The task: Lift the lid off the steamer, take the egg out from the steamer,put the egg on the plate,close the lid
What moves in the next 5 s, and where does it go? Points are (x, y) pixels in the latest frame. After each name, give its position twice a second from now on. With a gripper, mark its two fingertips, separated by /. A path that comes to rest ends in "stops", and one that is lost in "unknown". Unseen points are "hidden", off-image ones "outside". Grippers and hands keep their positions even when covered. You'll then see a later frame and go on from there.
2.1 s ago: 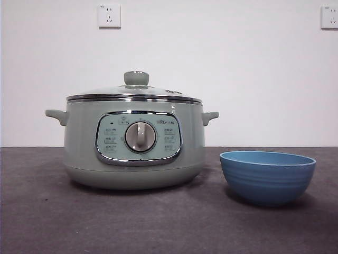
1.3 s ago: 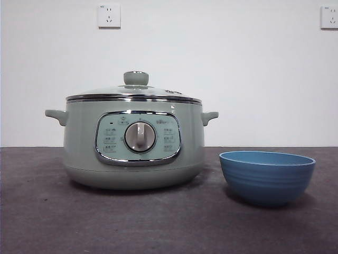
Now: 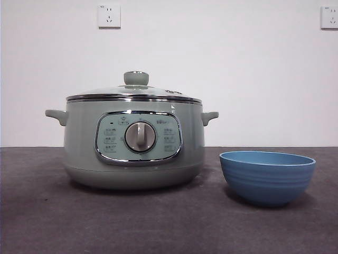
glass steamer lid with green knob: (134, 90) (134, 90) (134, 90) (134, 90) (134, 90) (134, 90) (134, 90) (134, 90) (129, 78) (106, 20) hidden
left gripper: outside outside outside (52, 9)/(76, 0) (101, 33)/(133, 15) (121, 71)/(153, 62) (125, 84)/(155, 78) (126, 84)/(150, 82) (125, 83)/(149, 81) outside outside

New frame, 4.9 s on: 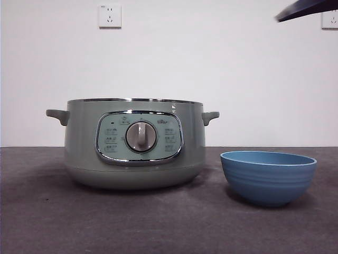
brown egg: hidden hidden hidden hidden hidden hidden (177, 12) hidden (274, 113) hidden hidden
right gripper: (246, 0)/(276, 20) (142, 6)/(187, 41) (111, 91)/(157, 102) (110, 122)/(155, 132) (117, 137)/(146, 143) (121, 139)/(141, 143) (149, 48)/(174, 57) outside (256, 116)/(288, 115) (252, 159)/(284, 159) (249, 186)/(279, 188)

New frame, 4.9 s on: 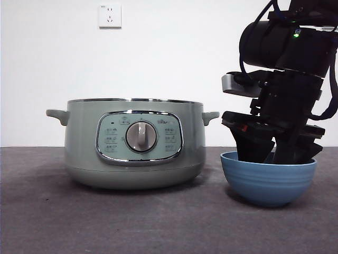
glass steamer lid with green knob: hidden (78, 5) (113, 53) (136, 79) (135, 85) (134, 87) (135, 89) stops
left gripper: outside outside (107, 33)/(132, 35) (128, 65)/(154, 65) (128, 73)/(153, 73) (127, 77)/(152, 77) (127, 82)/(152, 82) (127, 85)/(152, 84) (120, 77)/(151, 71) (105, 35)/(141, 22) outside
right gripper: (250, 187)/(280, 187) (242, 181)/(276, 186) (238, 34)/(280, 48) outside outside outside outside outside outside outside outside

